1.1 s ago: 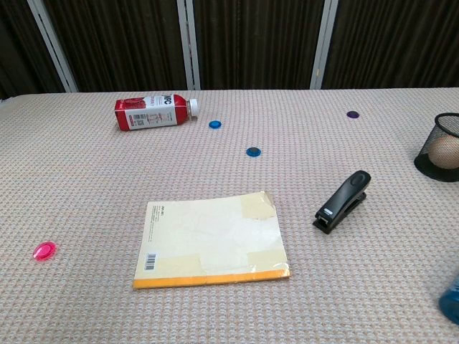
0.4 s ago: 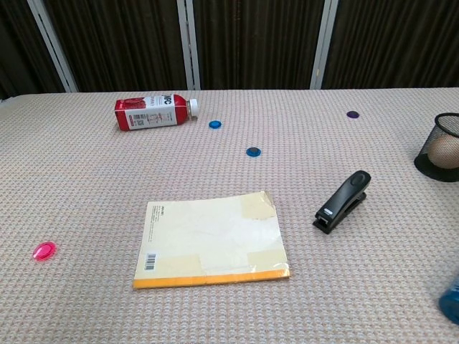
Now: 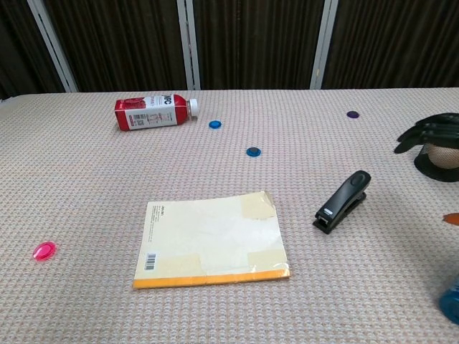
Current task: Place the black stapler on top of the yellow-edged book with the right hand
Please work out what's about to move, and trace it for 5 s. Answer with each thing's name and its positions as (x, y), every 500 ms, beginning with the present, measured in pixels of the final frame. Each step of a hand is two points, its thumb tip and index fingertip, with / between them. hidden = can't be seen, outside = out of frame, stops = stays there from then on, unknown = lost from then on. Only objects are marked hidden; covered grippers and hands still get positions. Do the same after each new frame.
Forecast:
black stapler: (342, 201) (342, 201) (342, 201) (342, 201) (363, 206) (361, 209) (303, 218) (232, 230) (209, 229) (210, 226) (210, 226)
right robot hand: (445, 218)/(395, 151) (353, 245)/(310, 193) (329, 236)/(292, 199) (346, 229)/(317, 204) (359, 223)/(346, 206) (356, 221)/(344, 206) (298, 233)/(286, 214) (225, 245)/(215, 224) (205, 239)/(186, 205) (221, 229)/(176, 157) (338, 157)/(298, 81)

